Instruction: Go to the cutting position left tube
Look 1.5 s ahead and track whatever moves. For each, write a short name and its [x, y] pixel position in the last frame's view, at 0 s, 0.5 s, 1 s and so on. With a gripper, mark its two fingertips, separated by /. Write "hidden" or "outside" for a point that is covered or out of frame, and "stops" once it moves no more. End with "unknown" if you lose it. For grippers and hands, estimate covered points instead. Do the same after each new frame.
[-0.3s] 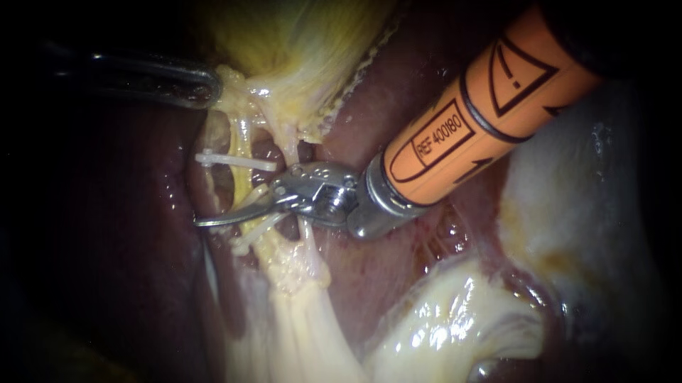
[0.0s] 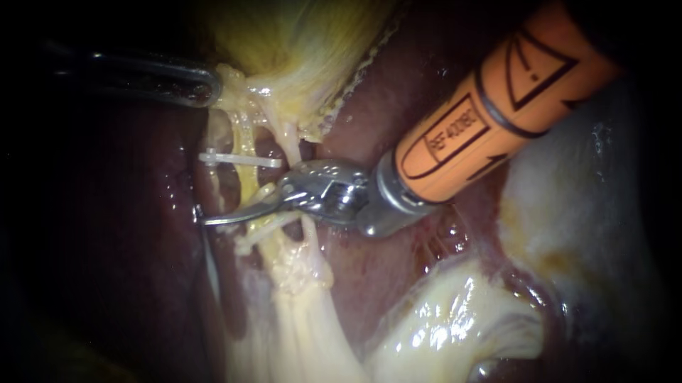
right gripper: [202, 223]/[201, 215] [218, 208]/[220, 198] [214, 207]/[213, 193] [194, 223]/[186, 187]

